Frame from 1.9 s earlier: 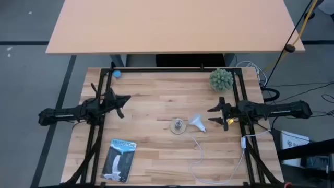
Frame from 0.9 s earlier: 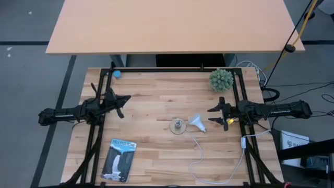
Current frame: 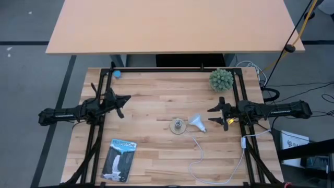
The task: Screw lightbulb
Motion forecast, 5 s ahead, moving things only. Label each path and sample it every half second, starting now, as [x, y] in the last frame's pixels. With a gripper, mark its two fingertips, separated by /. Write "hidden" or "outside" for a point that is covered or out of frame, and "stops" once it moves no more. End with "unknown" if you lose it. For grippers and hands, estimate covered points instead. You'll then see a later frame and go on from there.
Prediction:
robot's right gripper: [208, 119]/[207, 112] [208, 119]/[207, 112] [208, 119]/[207, 112] [208, 117]/[207, 111] [207, 114]/[207, 109] [207, 114]/[208, 110] [204, 114]/[205, 110] [204, 126]/[208, 121] [199, 130]/[204, 124] [193, 125]/[196, 121] [202, 125]/[205, 121]

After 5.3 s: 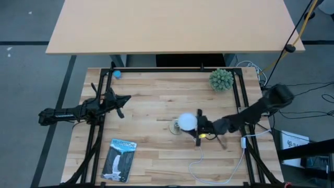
white light bulb: [187, 123] [182, 121] [180, 115] stops
robot's right gripper: [181, 129]/[182, 123] [176, 126]/[176, 120] [174, 119]/[175, 114] [174, 117]/[175, 112] [174, 118]/[175, 113] stops

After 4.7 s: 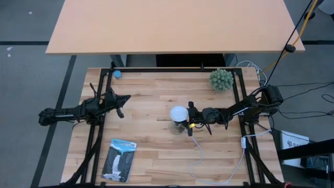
robot's left gripper: [130, 96]/[130, 96] [131, 99]/[131, 99] [137, 105]/[137, 105] [141, 101]/[141, 105] [158, 105]/[159, 109] [168, 115]/[167, 119] [171, 115]/[170, 119] stops

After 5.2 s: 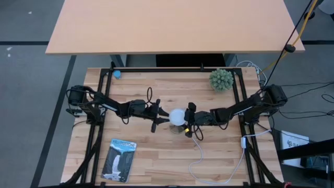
robot's left gripper: [171, 116]/[171, 120] [171, 116]/[171, 120] [171, 116]/[171, 120] [170, 117]/[170, 121] [169, 124]/[169, 124] [171, 129]/[171, 129] [174, 125]/[174, 125] [174, 122]/[174, 122] [174, 123]/[174, 123] [175, 125]/[175, 125] [175, 122]/[175, 122]
robot's right gripper: [176, 123]/[177, 115] [179, 124]/[181, 116] [183, 123]/[185, 116] [187, 120]/[187, 119] [192, 124]/[192, 124] [187, 118]/[187, 118] [184, 116]/[184, 116] [183, 115]/[183, 115] [181, 118]/[181, 118] [182, 118]/[182, 118] [182, 123]/[182, 123]

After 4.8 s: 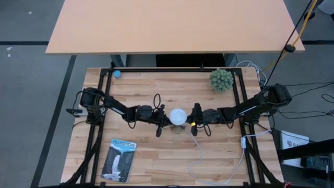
robot's left gripper: [175, 123]/[175, 123] [175, 122]/[175, 122] [175, 122]/[175, 122] [174, 123]/[174, 123] [175, 124]/[175, 124] [175, 119]/[175, 119] [172, 119]/[172, 119] [167, 108]/[167, 108] [165, 104]/[165, 104] stops
robot's right gripper: [181, 119]/[181, 119] [182, 127]/[182, 127] [182, 122]/[182, 122] [182, 128]/[182, 128] [181, 122]/[181, 122] [182, 127]/[182, 127] [186, 129]/[186, 129] [186, 137]/[186, 137] [185, 145]/[185, 145] [183, 144]/[183, 144] [191, 148]/[191, 148]

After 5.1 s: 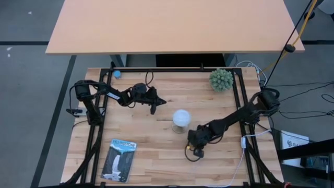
white light bulb: [181, 119] [183, 119] [183, 119] [183, 119] [184, 115] [184, 111] stops
round lamp socket base with white cord: [180, 126] [182, 125] [182, 125] [182, 125] [182, 122] [183, 118] stops
robot's left gripper: [166, 103]/[166, 103] [166, 103]/[166, 103] [166, 104]/[166, 104] [166, 108]/[166, 108] [166, 108]/[166, 108] [166, 109]/[166, 109] [167, 112]/[167, 112] [172, 117]/[172, 117] [178, 116]/[178, 116] [180, 115]/[180, 115] [180, 114]/[180, 114]
robot's right gripper: [195, 146]/[195, 146] [198, 130]/[198, 130] [199, 141]/[199, 141] [201, 148]/[201, 148] [203, 131]/[203, 131] [199, 117]/[199, 117] [197, 121]/[197, 121] [194, 113]/[194, 113] [191, 112]/[191, 112] [189, 110]/[189, 110] [185, 112]/[185, 112]

